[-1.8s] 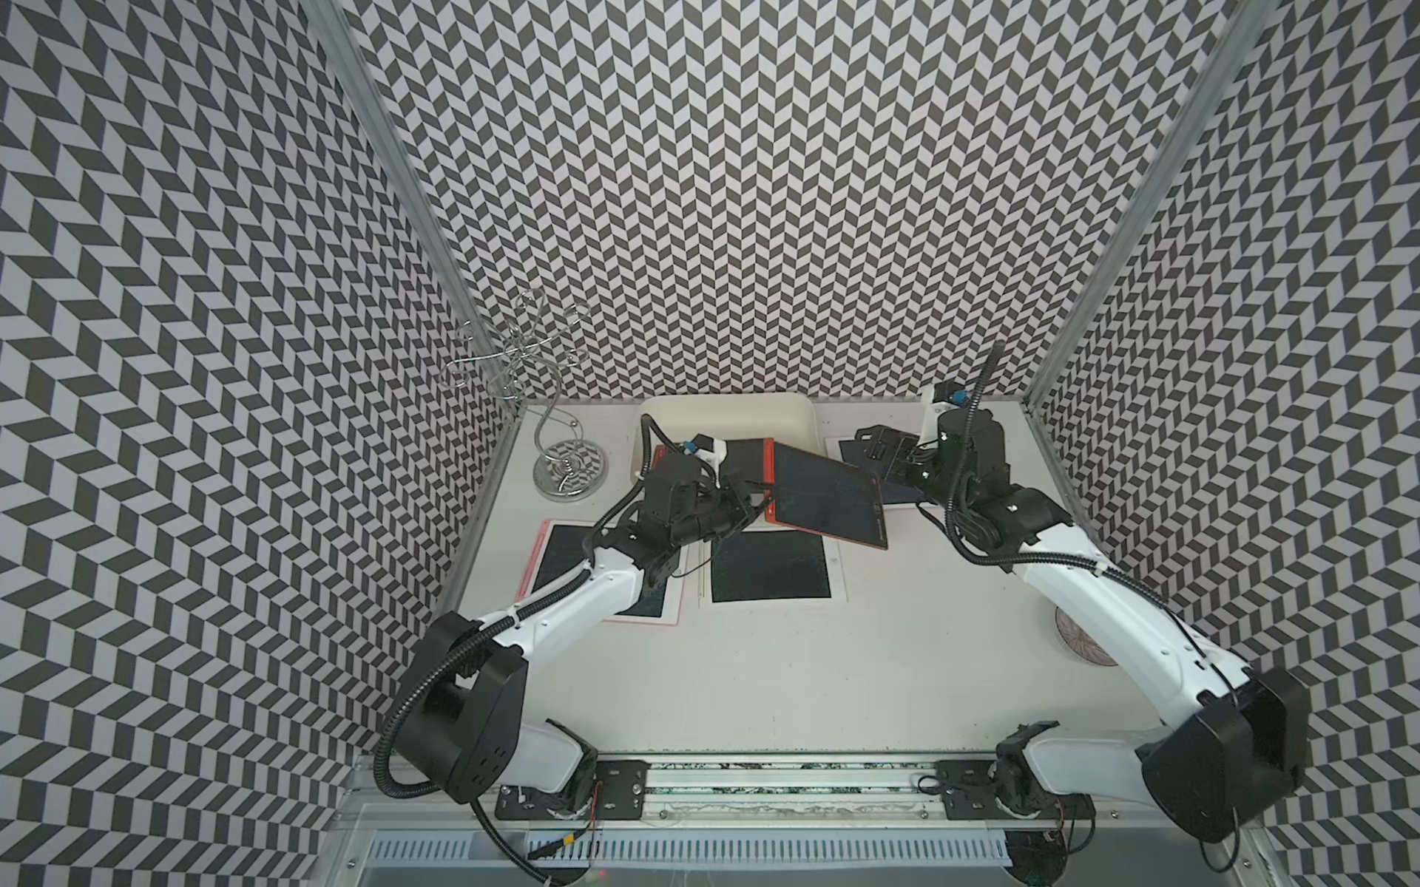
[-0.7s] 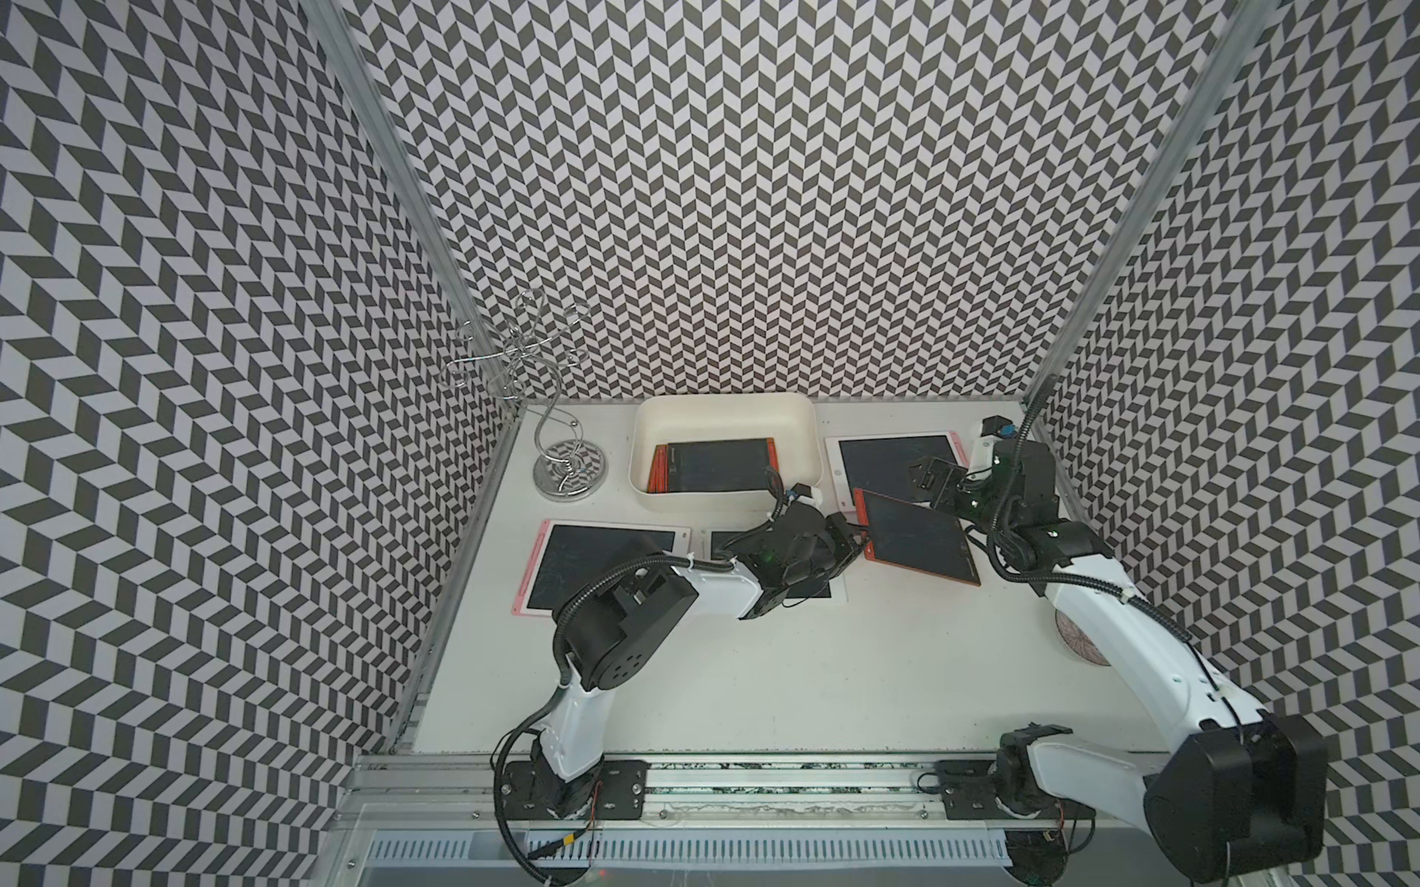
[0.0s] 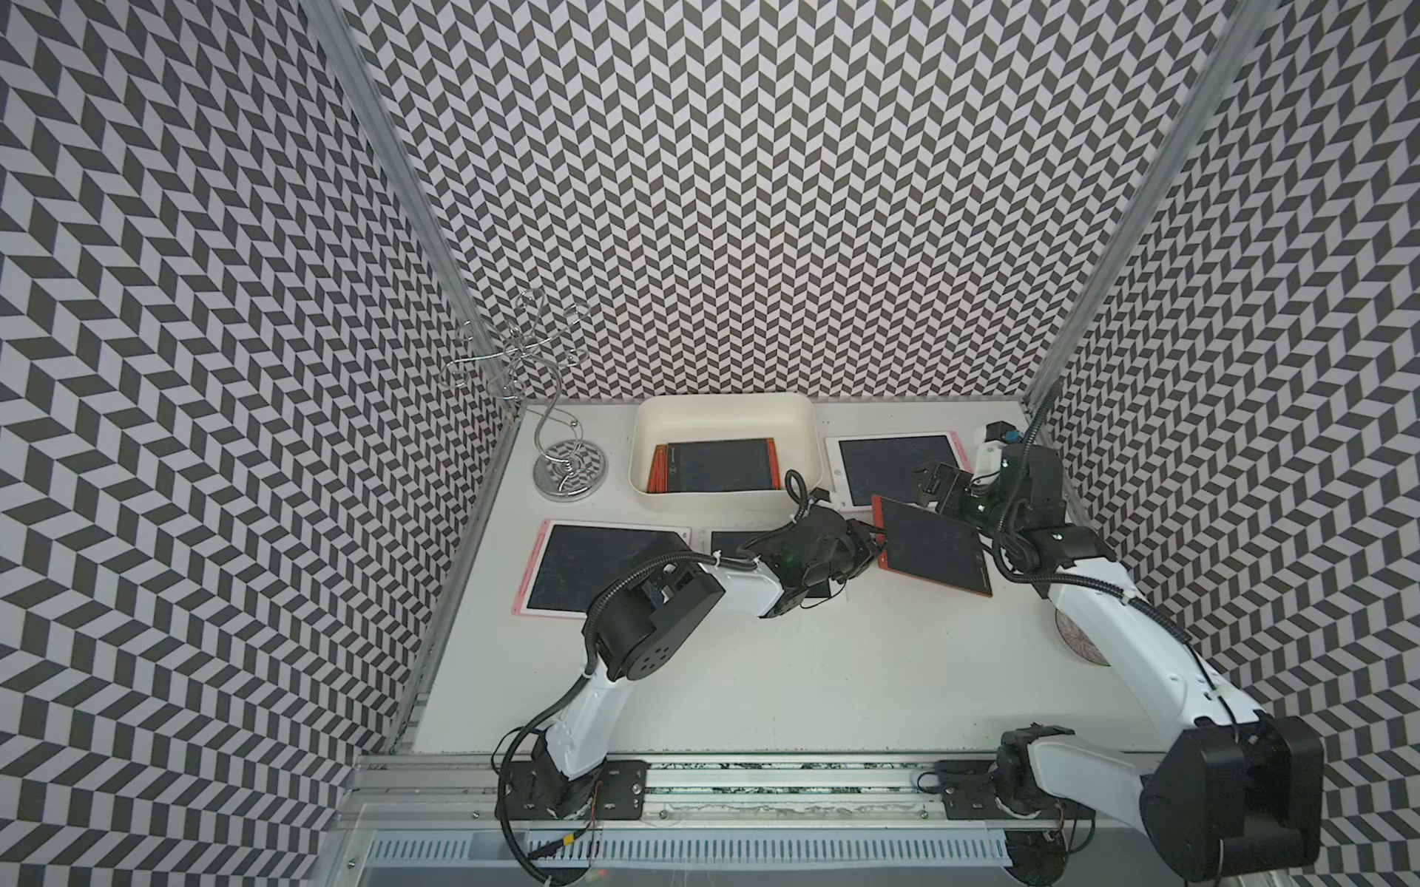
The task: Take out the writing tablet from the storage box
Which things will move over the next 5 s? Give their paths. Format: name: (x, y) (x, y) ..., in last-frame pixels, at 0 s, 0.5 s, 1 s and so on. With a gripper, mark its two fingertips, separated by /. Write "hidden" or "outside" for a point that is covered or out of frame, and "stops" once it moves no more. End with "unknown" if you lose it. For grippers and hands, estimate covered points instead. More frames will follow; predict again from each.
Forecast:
robot's left gripper: (884, 542)/(892, 534) (884, 543)/(900, 530) (868, 551)/(892, 536) (855, 522)/(899, 504) (786, 492)/(837, 487) (728, 483)/(778, 480) (700, 496)/(750, 491) (669, 481)/(719, 474) (640, 472)/(690, 466) (623, 470)/(672, 465) (619, 468)/(660, 463)
robot's right gripper: (910, 472)/(957, 487) (909, 472)/(956, 488) (904, 476)/(950, 492) (897, 470)/(942, 487) (833, 454)/(880, 466) (786, 448)/(835, 456) (768, 452)/(816, 459) (748, 445)/(794, 451) stops

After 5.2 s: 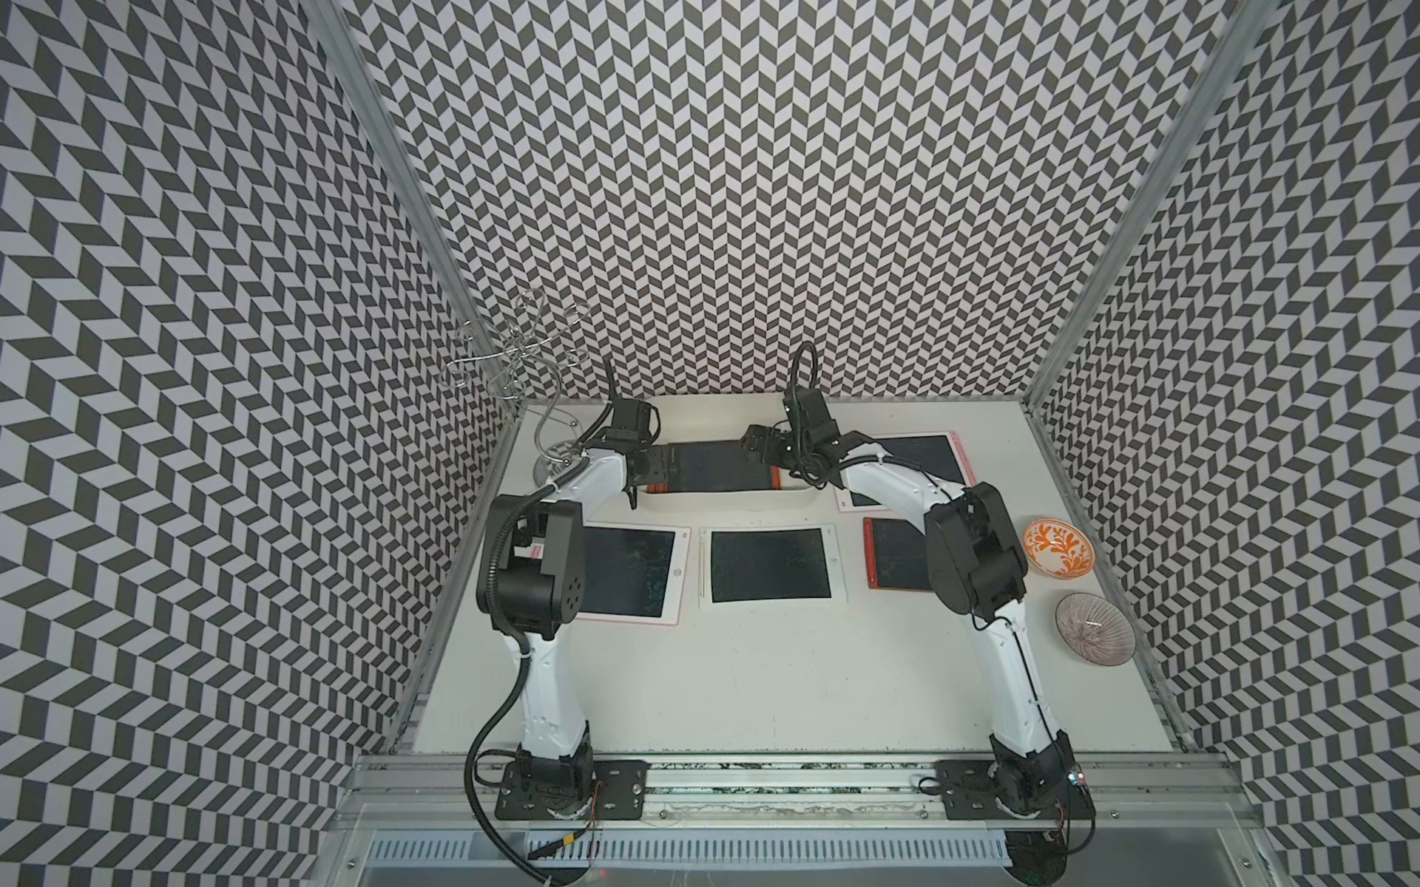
robot's right gripper: (740, 443)/(782, 451) (745, 455)/(787, 463) (744, 462)/(787, 469) (735, 464)/(776, 470) (722, 463)/(759, 470) (718, 457)/(752, 464) (715, 433)/(748, 437) (715, 432)/(752, 435) (724, 441)/(766, 444) (724, 459)/(765, 461) (720, 457)/(758, 463)

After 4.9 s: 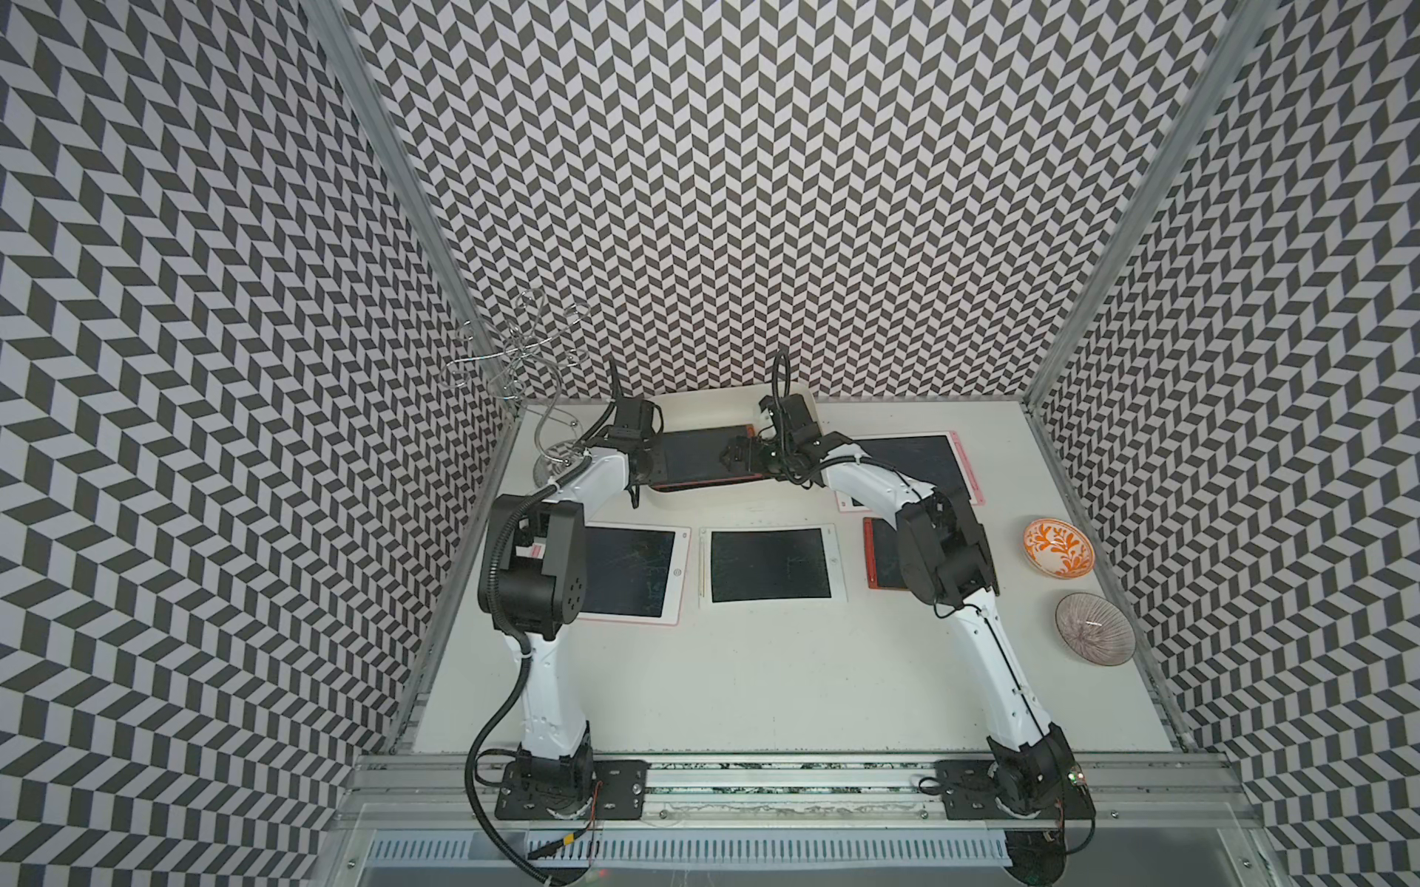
red-edged writing tablet: (706, 455) (703, 450) (699, 446) (697, 441) (697, 439) (697, 437) (703, 437) (710, 437) (721, 432) (728, 429) (741, 432)
robot's left gripper: (647, 468)/(648, 468) (646, 469)/(647, 469) (646, 469)/(647, 469) (647, 469)/(648, 469) (649, 469)/(650, 469) (649, 469)/(650, 469) (650, 469)/(651, 469) (649, 469)/(650, 469) (650, 469)/(651, 468) (641, 445)/(652, 444) (633, 428)/(665, 425)
robot's right gripper: (719, 457)/(758, 462) (718, 440)/(755, 447) (715, 431)/(750, 439) (706, 431)/(737, 440) (702, 430)/(733, 437) (711, 424)/(735, 429) (727, 435)/(739, 439) (741, 434)/(743, 435) (756, 434)/(758, 435) (767, 430)/(768, 431) (785, 444)/(786, 445)

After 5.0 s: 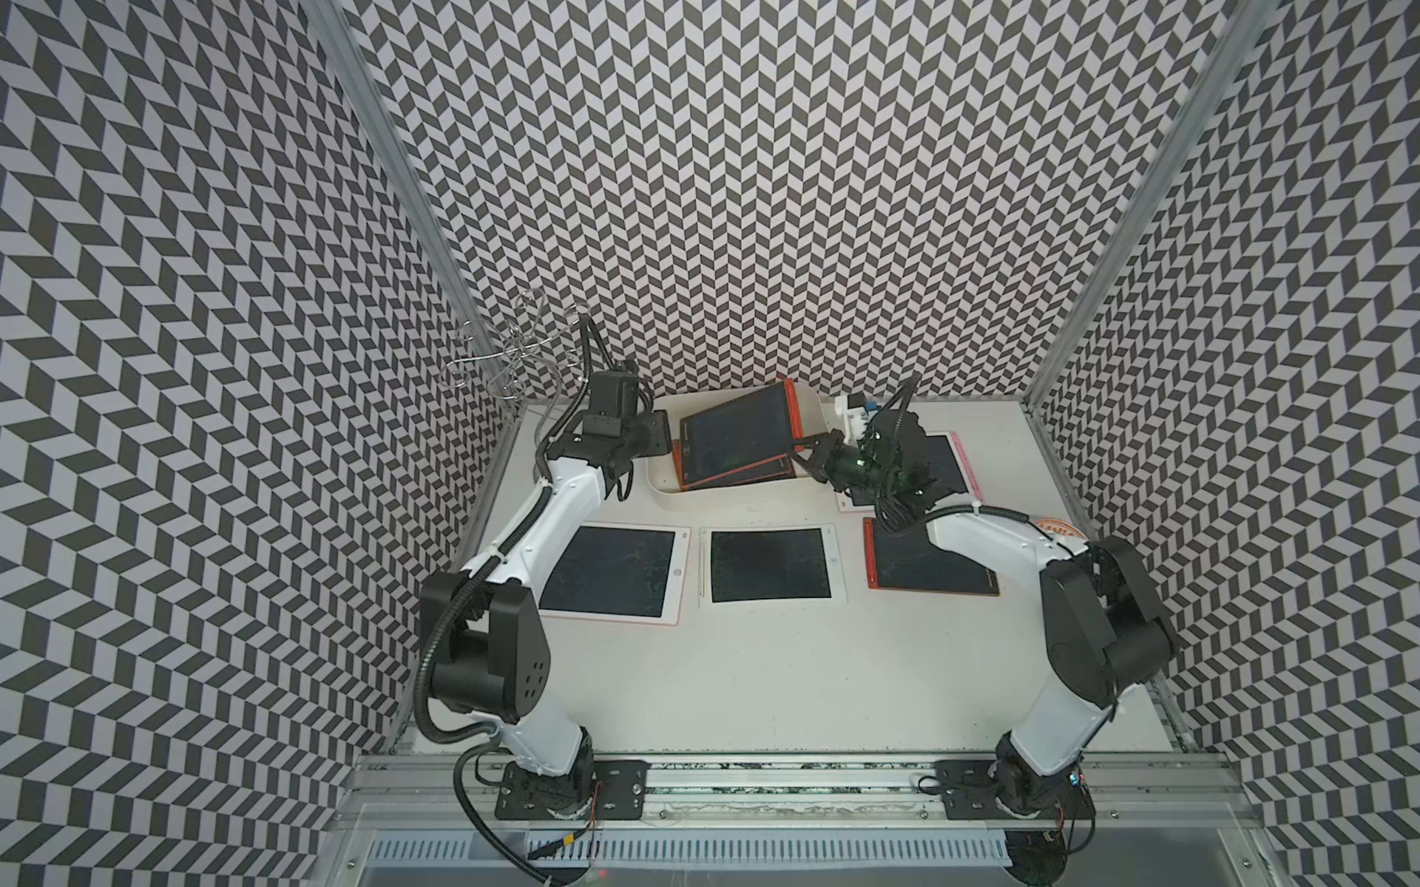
red-edged writing tablet: (741, 432) (753, 489) (768, 572) (790, 625) (777, 650) (772, 656) (771, 660) stops
robot's left gripper: (633, 428)/(665, 425) (616, 445)/(671, 437) (615, 466)/(670, 460) (618, 477)/(673, 470) stops
robot's right gripper: (785, 444)/(786, 445) (798, 505)/(799, 506) (820, 585)/(821, 587) (844, 644)/(845, 646) (833, 665)/(833, 667) (828, 674)/(830, 677) (829, 680)/(836, 694) (824, 690)/(838, 709) (816, 682)/(840, 710) (807, 668)/(841, 698) (809, 653)/(849, 678)

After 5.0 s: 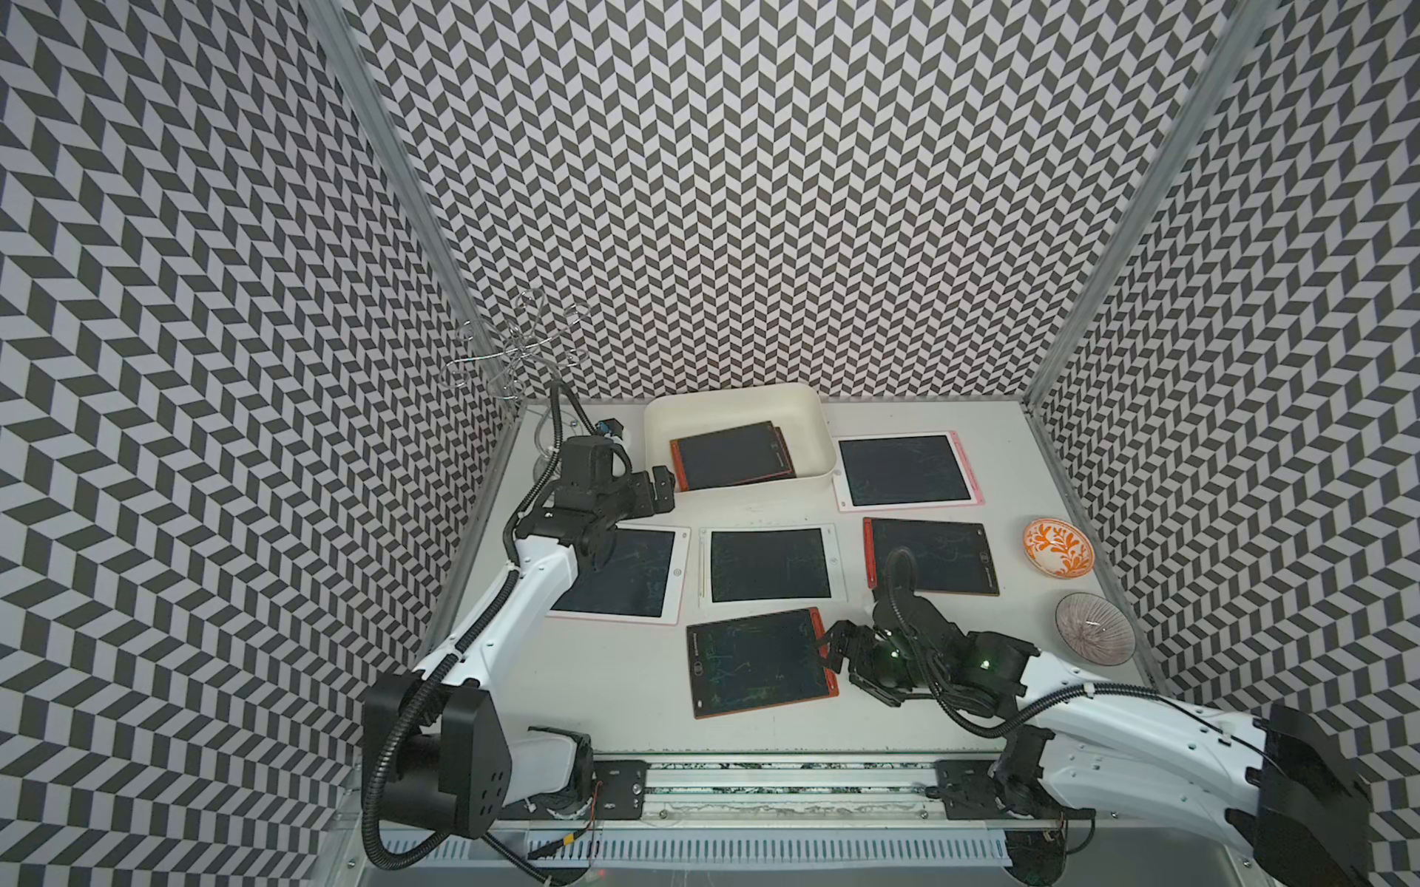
robot's left gripper: (620, 487)/(672, 479) (626, 471)/(676, 460) (658, 452)/(708, 439) (667, 448)/(714, 433) (674, 450)/(720, 438) (677, 456)/(723, 445) (665, 458)/(710, 446) (665, 458)/(708, 447) (684, 459)/(725, 447) (708, 459)/(749, 446) (726, 450)/(767, 438)
robot's right gripper: (809, 653)/(849, 678) (806, 513)/(855, 526) (806, 410)/(852, 414) (805, 422)/(844, 423) (819, 429)/(839, 429) (826, 429)/(831, 429) (827, 428)/(829, 428) (826, 428)/(828, 428) (821, 429)/(823, 429) stops

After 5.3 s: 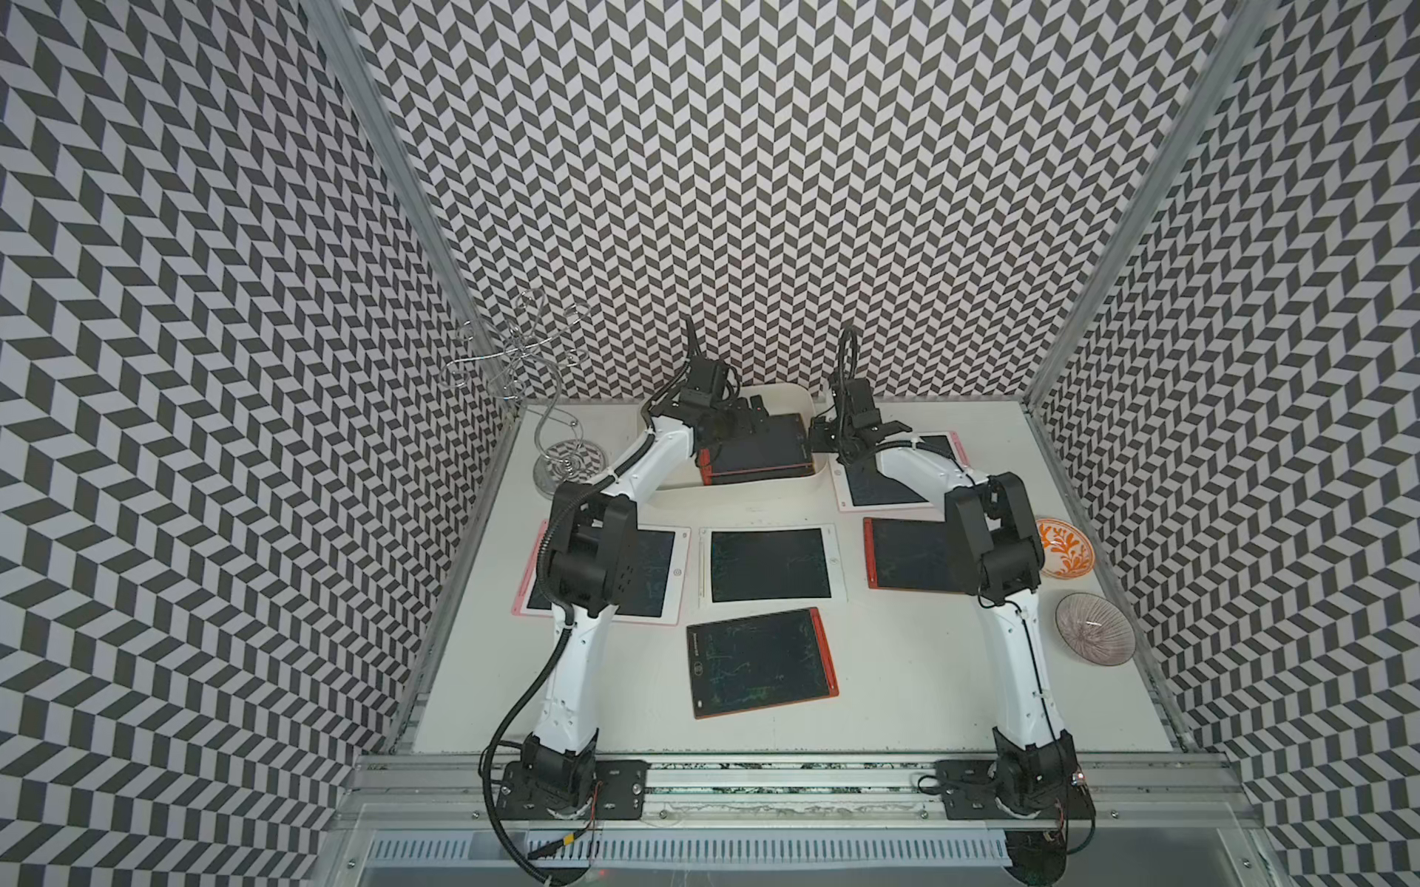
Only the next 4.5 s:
robot's left gripper: (726, 429)/(769, 417) (711, 426)/(755, 417) (697, 449)/(740, 440) (696, 451)/(738, 443) (699, 443)/(741, 436) (706, 444)/(747, 432) (713, 415)/(754, 400) (730, 419)/(768, 405) (721, 427)/(742, 419) (728, 416)/(730, 416)

